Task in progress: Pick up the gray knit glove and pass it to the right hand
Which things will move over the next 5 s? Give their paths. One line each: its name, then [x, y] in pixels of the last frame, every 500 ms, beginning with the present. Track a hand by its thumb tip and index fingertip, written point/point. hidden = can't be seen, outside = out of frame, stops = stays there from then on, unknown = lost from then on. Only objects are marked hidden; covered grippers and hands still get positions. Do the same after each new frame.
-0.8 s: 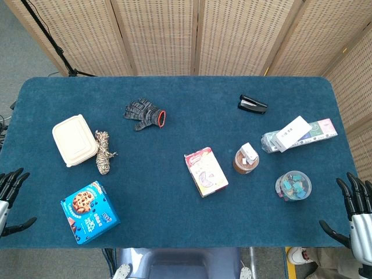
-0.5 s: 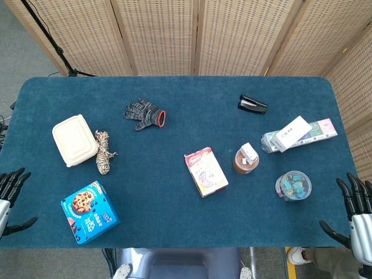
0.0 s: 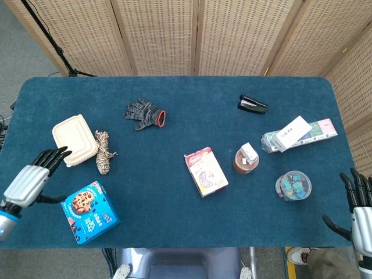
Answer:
gray knit glove with orange cuff: [145, 114] [145, 114] [145, 114] [145, 114] [147, 125] [149, 131] stops
left robot hand: [66, 197]/[72, 152] [109, 156]/[118, 116] [133, 142]/[138, 107] [144, 151]/[151, 119] [139, 168]/[154, 136] [132, 170]/[153, 137] [133, 154]/[153, 120] [139, 145]/[156, 114] [143, 146]/[160, 117] [145, 139]/[154, 122] [143, 135]/[151, 122]
right robot hand: [323, 216]/[341, 173] [334, 210]/[355, 169] [340, 207]/[363, 166] [339, 206]/[362, 164] [339, 206]/[362, 165] [339, 207]/[361, 166] [340, 207]/[363, 165] [342, 206]/[366, 165] [343, 205]/[367, 164] [341, 206]/[365, 165] [326, 206]/[339, 164]

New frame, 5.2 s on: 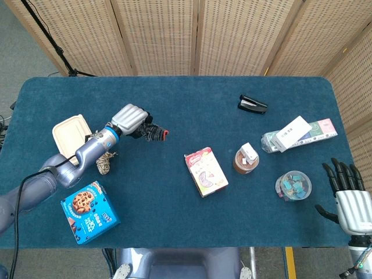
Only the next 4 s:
gray knit glove with orange cuff: [149, 129] [158, 146] [178, 157] [191, 161] [197, 165] [200, 165] stops
left robot hand: [141, 135]/[151, 121] [148, 151]/[160, 137] [168, 160]/[182, 146] [181, 166]/[194, 152] [186, 170]/[200, 155] [187, 170]/[201, 155] [187, 170]/[202, 155] [190, 171]/[204, 155] [191, 170]/[206, 155]
right robot hand: [316, 206]/[323, 163] [273, 207]/[256, 173] [255, 207]/[232, 179] [241, 207]/[216, 182] [239, 204]/[216, 180] [240, 202]/[218, 178] [240, 201]/[219, 177] [237, 201]/[219, 179] [234, 203]/[216, 181]

